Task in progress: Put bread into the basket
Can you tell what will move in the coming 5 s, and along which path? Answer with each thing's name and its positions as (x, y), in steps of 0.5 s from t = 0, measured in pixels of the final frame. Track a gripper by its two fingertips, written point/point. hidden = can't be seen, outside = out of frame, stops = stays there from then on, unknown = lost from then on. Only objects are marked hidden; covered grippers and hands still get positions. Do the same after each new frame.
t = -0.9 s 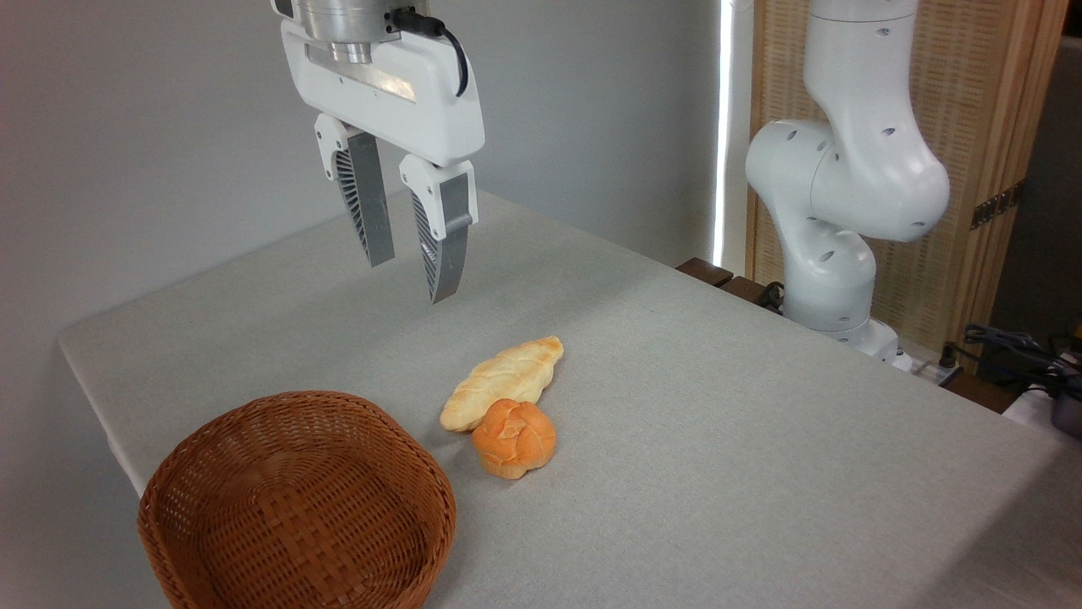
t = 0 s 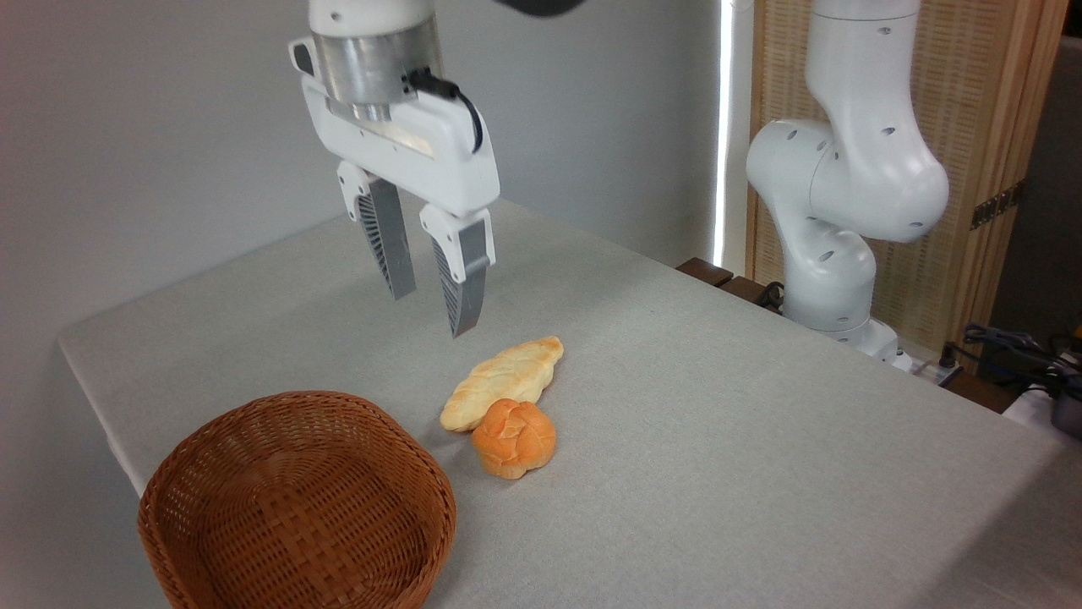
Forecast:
long pale braided bread: (502, 382) (502, 382) (502, 382) (502, 384) (496, 378) (475, 346) (429, 355) (366, 391) (302, 427) (285, 450) (299, 465)
robot gripper: (404, 296)/(463, 333) (455, 318)/(504, 354) (490, 342)/(533, 376) (499, 368)/(538, 398) (496, 365)/(528, 391) (476, 332)/(505, 356) (432, 339)/(460, 364) (372, 375)/(402, 400) (311, 410)/(343, 437) (290, 407)/(329, 438) (294, 379)/(345, 415)

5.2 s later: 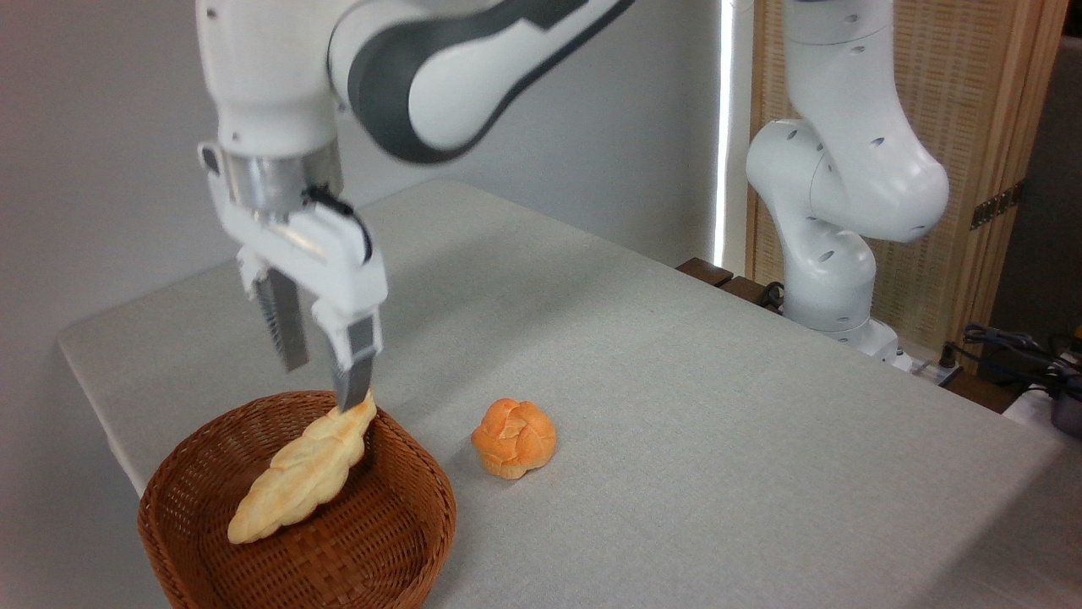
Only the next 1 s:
robot gripper: (296, 367)/(352, 406) (351, 315)/(412, 351) (406, 262)/(472, 296)

